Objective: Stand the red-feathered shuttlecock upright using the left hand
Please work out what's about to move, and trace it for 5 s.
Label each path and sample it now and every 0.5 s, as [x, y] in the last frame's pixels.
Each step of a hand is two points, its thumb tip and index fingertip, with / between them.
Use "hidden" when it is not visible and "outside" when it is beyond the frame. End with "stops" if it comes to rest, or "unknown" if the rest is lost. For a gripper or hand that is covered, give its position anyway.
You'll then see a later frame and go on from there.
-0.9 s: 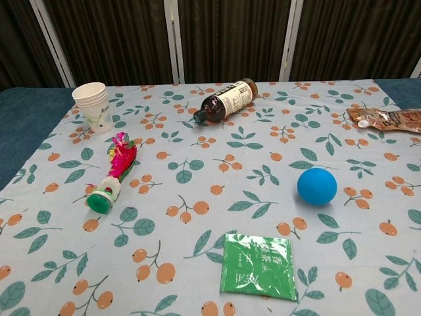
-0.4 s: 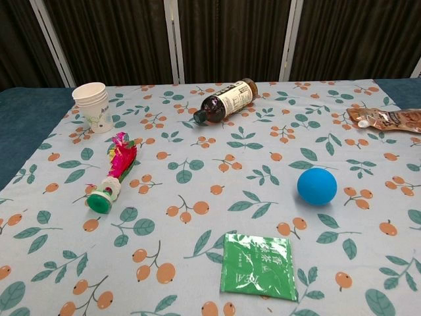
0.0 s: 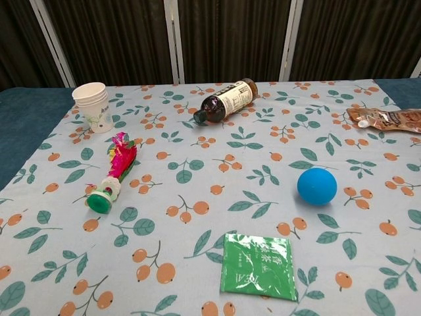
red-feathered shuttlecock: [114, 174] [114, 174] [114, 174] [114, 174] [114, 174] [114, 174] [115, 174] [116, 172] [118, 166] [124, 141] [125, 108]
robot hand: outside outside [29, 131]/[51, 104] [80, 146]/[96, 124] [108, 149]/[121, 130] [111, 151]/[122, 136] [117, 144]/[123, 139] [119, 140]/[124, 137] [122, 133]/[127, 129] [124, 110]/[129, 107] [116, 85]/[122, 81]

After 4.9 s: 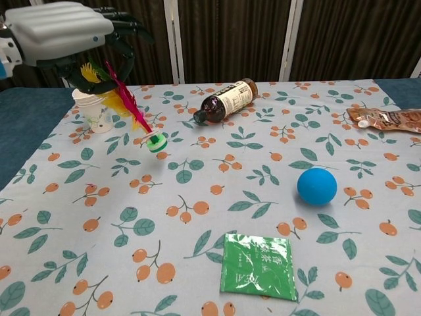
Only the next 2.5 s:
red-feathered shuttlecock: [125, 106] [124, 114] [128, 126] [138, 142] [142, 151] [148, 178]
robot hand: [116, 84]/[122, 80] [118, 90]/[123, 86] [125, 101]/[130, 97] [136, 115]/[144, 109] [140, 126]/[177, 91] [104, 71]/[135, 7]

